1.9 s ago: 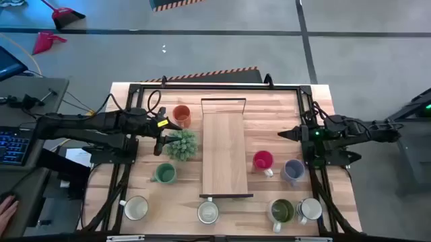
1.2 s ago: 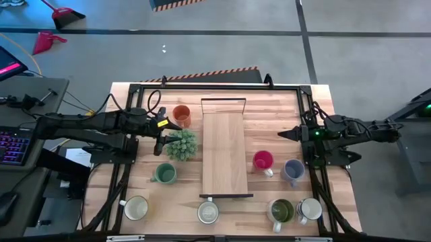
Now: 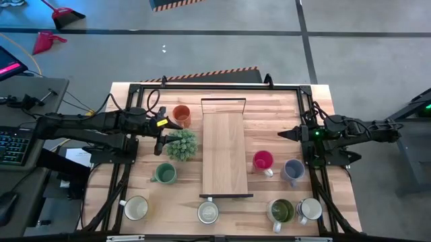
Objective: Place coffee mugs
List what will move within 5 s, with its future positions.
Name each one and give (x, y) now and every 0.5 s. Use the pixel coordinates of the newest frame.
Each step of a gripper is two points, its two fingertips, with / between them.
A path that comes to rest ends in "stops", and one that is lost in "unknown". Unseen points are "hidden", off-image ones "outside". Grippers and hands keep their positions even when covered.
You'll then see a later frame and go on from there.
robot's left gripper: (183, 130)/(183, 138) (185, 119)/(186, 127) (185, 115)/(186, 123) (185, 114)/(186, 122) (187, 115)/(187, 122) (187, 113)/(187, 121) (182, 108)/(183, 116) (182, 109)/(183, 117) stops
robot's right gripper: (277, 134)/(277, 134) (277, 134)/(277, 134) (277, 134)/(277, 134) (277, 130)/(277, 130) (278, 116)/(278, 116) (277, 114)/(277, 114) (288, 110)/(288, 110) (275, 123)/(275, 115) (266, 152)/(267, 145) (266, 158)/(268, 151) (263, 157)/(266, 150)

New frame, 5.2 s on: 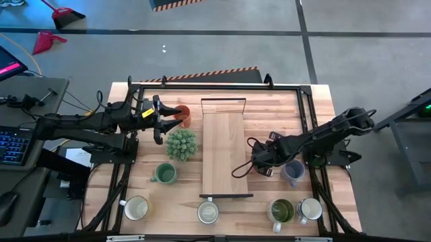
white mug with red interior: (263, 162) (263, 163) (263, 165) (261, 159) (256, 143) (241, 132) (234, 124) (234, 119) stops
robot's right gripper: (262, 157)/(264, 151) (260, 159)/(262, 154) (261, 159)/(261, 158) (265, 156)/(265, 156) (262, 133)/(262, 133) (244, 122)/(244, 122) (240, 118)/(240, 118) (240, 113)/(240, 113) stops

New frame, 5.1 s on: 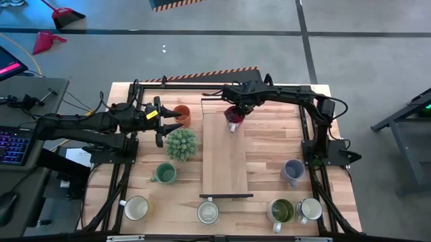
robot's left gripper: (183, 115)/(184, 124) (183, 115)/(184, 124) (183, 115)/(184, 123) (183, 114)/(184, 123) (183, 115)/(184, 123) (172, 110)/(177, 117) (180, 110)/(184, 117) (184, 114)/(189, 121) (186, 116)/(190, 123) (189, 114)/(193, 122) (189, 117)/(191, 120)
robot's right gripper: (241, 113)/(241, 113) (241, 113)/(242, 113) (238, 110)/(242, 108) (240, 117)/(244, 113) (263, 136)/(266, 131) (266, 139)/(268, 135) (267, 139)/(269, 135) (268, 141)/(270, 137) (269, 142)/(271, 138) stops

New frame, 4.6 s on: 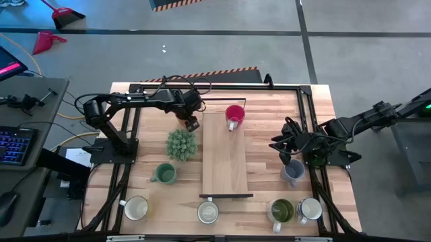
orange mug: (184, 116) (183, 113) (182, 110) (186, 111) (197, 120) (208, 122) (212, 121) hidden hidden hidden hidden
robot's left gripper: (189, 114)/(193, 122) (190, 118)/(190, 119) (186, 114)/(186, 114) (181, 114)/(181, 114) (195, 126)/(195, 126) (209, 128)/(209, 128) stops

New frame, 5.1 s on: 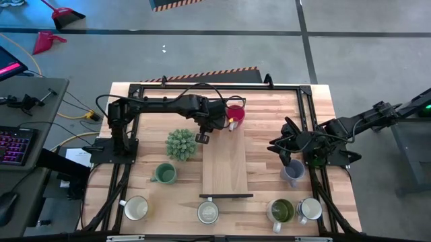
blue-grey mug: (292, 171) (292, 171) (292, 171) (292, 171) (292, 171) (292, 171) (292, 171) (292, 171) (292, 171) (289, 172) (282, 172)
robot's left gripper: (212, 128)/(212, 128) (213, 123)/(212, 127) (211, 120)/(209, 129) (179, 117)/(179, 126) (159, 132)/(161, 140) (178, 142)/(178, 149) (183, 141)/(185, 148) stops
robot's right gripper: (267, 148)/(269, 144) (267, 149)/(269, 145) (267, 148)/(269, 143) (268, 145)/(269, 140) (268, 139)/(269, 134) (273, 136)/(274, 131) (287, 152)/(287, 148) (293, 161)/(294, 156) (289, 163)/(290, 158) (285, 169)/(285, 164) (278, 172)/(278, 167)

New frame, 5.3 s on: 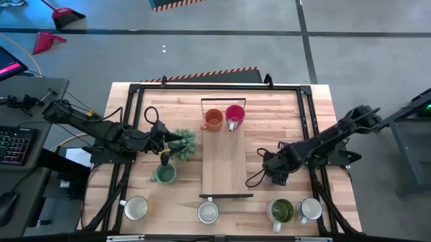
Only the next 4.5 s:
blue-grey mug: (279, 172) (267, 160) (256, 149) (239, 143) (221, 144) (215, 143) (213, 143) (213, 149) (213, 152) (213, 155)
robot's right gripper: (276, 166)/(276, 165) (281, 152)/(281, 152) (269, 137)/(269, 137) (244, 135)/(244, 135) (224, 137)/(224, 137) (219, 139)/(219, 139) (219, 138)/(219, 138) (219, 145)/(219, 145) (220, 151)/(220, 151) (220, 154)/(220, 154)

